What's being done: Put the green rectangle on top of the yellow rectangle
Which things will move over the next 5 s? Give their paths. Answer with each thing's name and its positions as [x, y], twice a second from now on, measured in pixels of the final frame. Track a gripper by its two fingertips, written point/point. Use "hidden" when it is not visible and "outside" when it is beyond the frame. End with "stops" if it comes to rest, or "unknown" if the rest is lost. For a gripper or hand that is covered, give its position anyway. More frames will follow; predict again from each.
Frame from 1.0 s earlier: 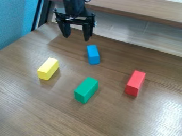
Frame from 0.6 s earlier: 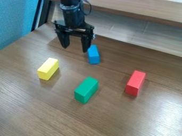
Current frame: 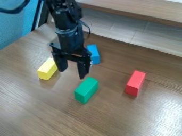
green rectangular block: [86, 90] [86, 90] [86, 90] [85, 90] [78, 87] [68, 77] [55, 63] [44, 53] [44, 58] [43, 62] [44, 64]
black robot gripper: [62, 72]/[82, 79] [66, 85]/[85, 93] [74, 91]/[93, 100] [74, 90]/[93, 98] [70, 87]/[85, 93] [60, 78]/[74, 82] [47, 64]/[61, 67] [36, 55]/[51, 56] [36, 60]/[50, 62] [35, 64]/[49, 66] [33, 68]/[50, 69]

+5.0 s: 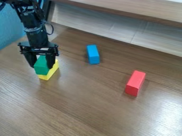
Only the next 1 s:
black robot gripper: [33, 68]/[50, 69] [31, 55]/[52, 55] [36, 39]/[58, 41]

